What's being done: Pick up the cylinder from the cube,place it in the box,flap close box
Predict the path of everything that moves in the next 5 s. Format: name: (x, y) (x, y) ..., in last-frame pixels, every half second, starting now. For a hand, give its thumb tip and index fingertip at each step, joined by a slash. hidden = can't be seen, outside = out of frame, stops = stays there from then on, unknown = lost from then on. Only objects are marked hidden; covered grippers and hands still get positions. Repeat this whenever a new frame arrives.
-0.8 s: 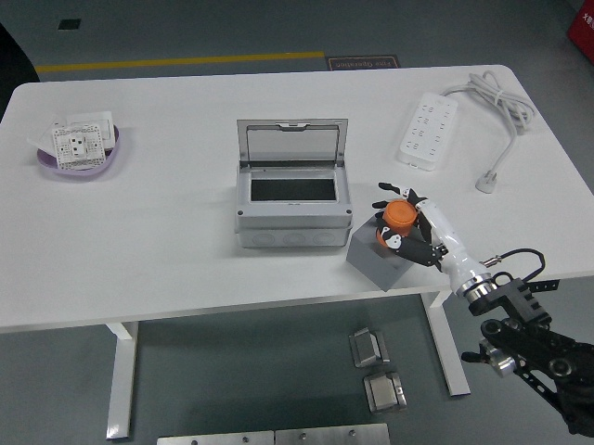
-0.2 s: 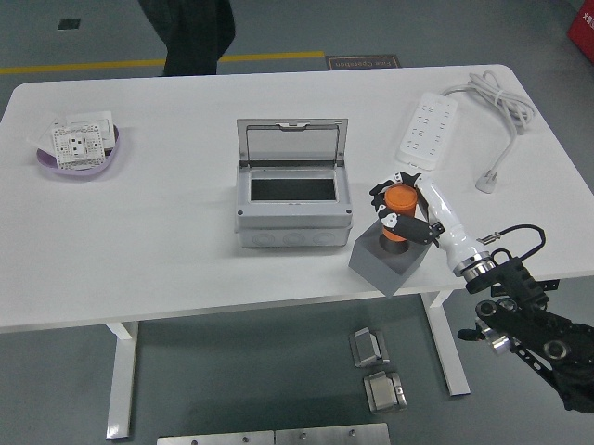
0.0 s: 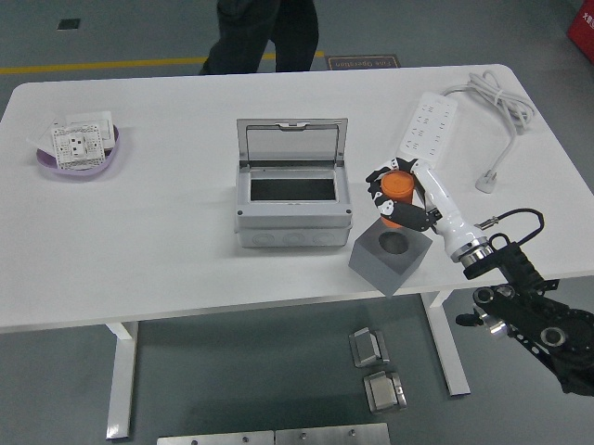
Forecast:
orange cylinder: (396, 198) (332, 159) (317, 165) (305, 172) (310, 184) (309, 188) (303, 188) stops
transparent hinged box lid: (292, 142) (292, 142) (292, 142) (292, 142) (292, 142) (292, 142) (292, 142) (292, 142) (292, 142) (292, 149) (293, 162)
five-fingered robot hand: (376, 196)/(367, 180) (309, 173)/(297, 156) (292, 177)/(281, 159) (277, 182)/(268, 164) (275, 189)/(259, 150) (269, 184)/(250, 132) (265, 148)/(249, 90) (277, 105)/(270, 49) (277, 120)/(294, 71) (277, 155)/(284, 105) (277, 191)/(271, 138)

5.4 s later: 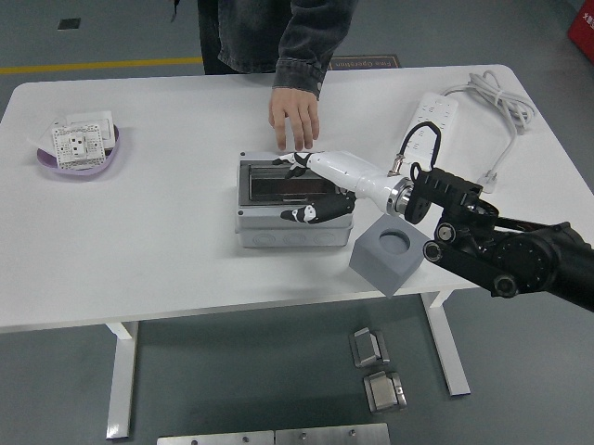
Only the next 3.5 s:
five-fingered robot hand: (281, 215)/(273, 162) (358, 186)/(358, 131) (497, 111)/(505, 73) (571, 77)/(579, 63) (568, 67)/(581, 52) (573, 60)/(588, 45) (578, 64)/(590, 49) (586, 67)/(592, 54)
human hand: (272, 126)/(282, 149) (89, 9)/(85, 19) outside outside outside outside outside outside

